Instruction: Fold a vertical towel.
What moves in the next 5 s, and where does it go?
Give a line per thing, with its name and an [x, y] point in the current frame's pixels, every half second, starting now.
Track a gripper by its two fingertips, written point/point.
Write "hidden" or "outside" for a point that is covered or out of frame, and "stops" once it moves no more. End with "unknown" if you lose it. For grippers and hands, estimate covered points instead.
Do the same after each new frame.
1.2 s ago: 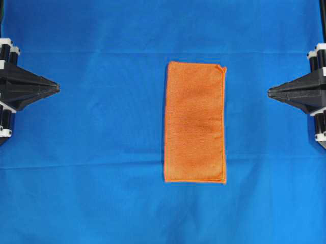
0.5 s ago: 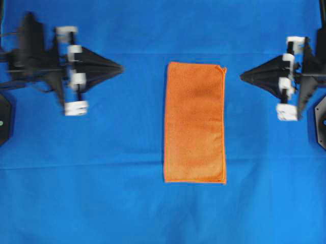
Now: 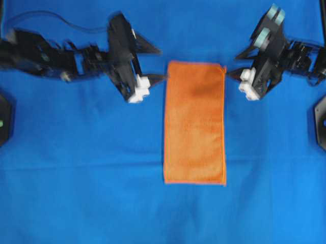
orange towel: [195, 123] [195, 123] [195, 121] [196, 115] [196, 107] [196, 111] [196, 121] [196, 132] stops
robot's left gripper: [162, 50]/[170, 78] [166, 53]/[175, 76] [172, 68]/[173, 72] [174, 58]/[175, 63] [174, 53]/[176, 57] [172, 69]/[172, 74] [167, 121]/[167, 126] [171, 147]/[170, 152] [173, 146]/[170, 162] [171, 171]/[165, 190] [161, 165]/[154, 188]
robot's right gripper: [224, 78]/[237, 54] [217, 77]/[230, 56] [217, 71]/[221, 63] [220, 64]/[225, 56] [222, 55]/[226, 47] [223, 71]/[227, 62] [224, 121]/[226, 112] [223, 144]/[225, 135] [222, 157]/[225, 132] [227, 181]/[226, 154] [231, 179]/[225, 149]

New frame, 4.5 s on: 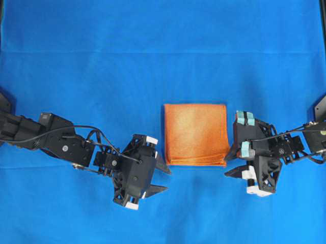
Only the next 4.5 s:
robot's left gripper: [171, 171]/[165, 191] [161, 165]/[154, 188] [115, 123]/[109, 149] [50, 92]/[46, 118] [42, 88]/[40, 111] stops
robot's right gripper: [227, 181]/[226, 154] [231, 179]/[225, 149] [268, 138]/[261, 103] [292, 109]/[292, 76] [284, 109]/[285, 81] stops

